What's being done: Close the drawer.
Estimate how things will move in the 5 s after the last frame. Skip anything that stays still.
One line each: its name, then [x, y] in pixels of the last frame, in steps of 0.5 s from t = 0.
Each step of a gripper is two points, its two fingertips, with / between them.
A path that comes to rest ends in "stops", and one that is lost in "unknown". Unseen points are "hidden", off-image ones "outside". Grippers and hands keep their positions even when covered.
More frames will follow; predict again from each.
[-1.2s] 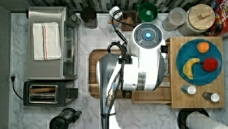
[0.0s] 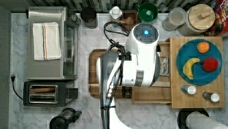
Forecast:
wooden drawer: [152, 72] [152, 72] [152, 72] [152, 72] [152, 72] [153, 72] [158, 72] [166, 72] [177, 72] [186, 72] [186, 72]
bag of chips: [154, 66] [154, 66] [154, 66] [154, 66] [154, 66] [155, 66] [160, 66] [165, 66] hidden hidden hidden
pale wooden block: [160, 84] [160, 84] [160, 84] [160, 84] [160, 84] [161, 84] [166, 84] [171, 84] hidden hidden hidden
gripper: [135, 70]/[121, 61] [124, 65]/[108, 60] [111, 68]/[105, 67] [111, 73]/[109, 73] [116, 70]/[113, 70] [123, 72]/[120, 72] [127, 67]/[125, 68] [137, 68]/[134, 68] [150, 68]/[147, 68] [161, 68]/[158, 68] [161, 67]/[158, 68]

